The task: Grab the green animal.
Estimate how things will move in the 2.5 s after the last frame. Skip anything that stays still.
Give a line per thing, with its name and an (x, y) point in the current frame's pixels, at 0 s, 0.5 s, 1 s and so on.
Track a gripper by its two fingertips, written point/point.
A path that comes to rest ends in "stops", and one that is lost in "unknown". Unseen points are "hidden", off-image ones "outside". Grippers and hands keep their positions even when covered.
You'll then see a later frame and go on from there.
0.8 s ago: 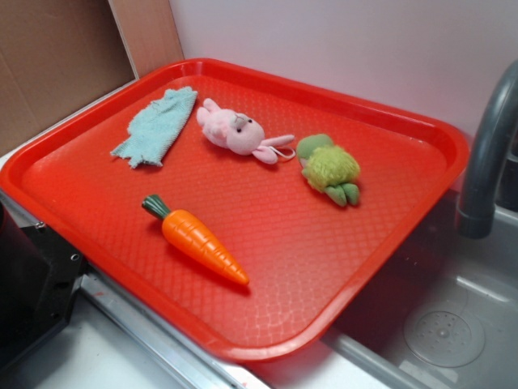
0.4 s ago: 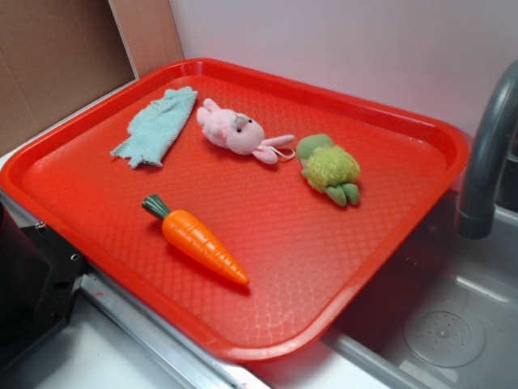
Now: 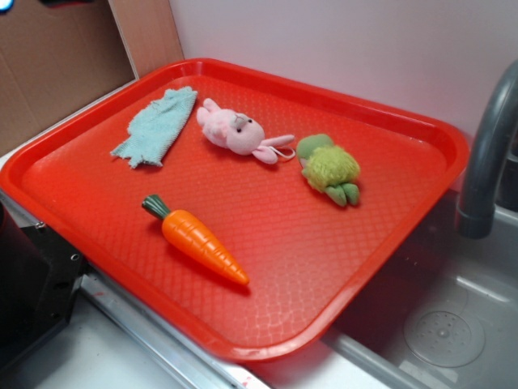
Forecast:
green plush animal: (329, 169) (329, 169) (329, 169) (335, 167) (338, 165) (317, 127)
robot's right gripper: (8, 10)/outside (119, 56)/(199, 14) (240, 110)/(306, 69) (315, 162)/(373, 131) (322, 188)/(375, 165) (311, 157)/(357, 145)

